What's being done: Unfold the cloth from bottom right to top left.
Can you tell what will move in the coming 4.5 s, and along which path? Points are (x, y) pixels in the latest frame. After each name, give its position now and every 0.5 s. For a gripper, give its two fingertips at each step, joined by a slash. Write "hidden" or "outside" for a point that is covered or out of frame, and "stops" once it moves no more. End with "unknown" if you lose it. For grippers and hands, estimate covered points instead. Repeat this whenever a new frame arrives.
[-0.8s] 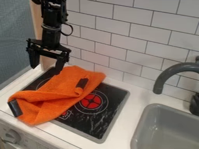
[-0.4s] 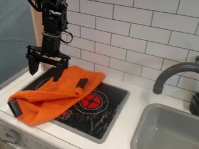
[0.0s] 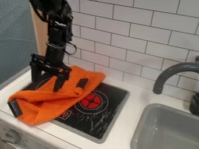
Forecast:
orange cloth: (56, 95) (56, 95) (56, 95) (56, 95) (55, 96) (52, 94) (48, 92) (46, 92) (44, 92) (44, 92)
black robot gripper: (34, 82)/(55, 91) (42, 87)/(59, 97) (49, 92)/(63, 102) (52, 95)/(60, 103) (51, 96)/(54, 99) (31, 87)/(34, 89) (9, 85)/(13, 86) (0, 90)/(3, 91) (0, 91)/(3, 93) (0, 90)/(9, 92)

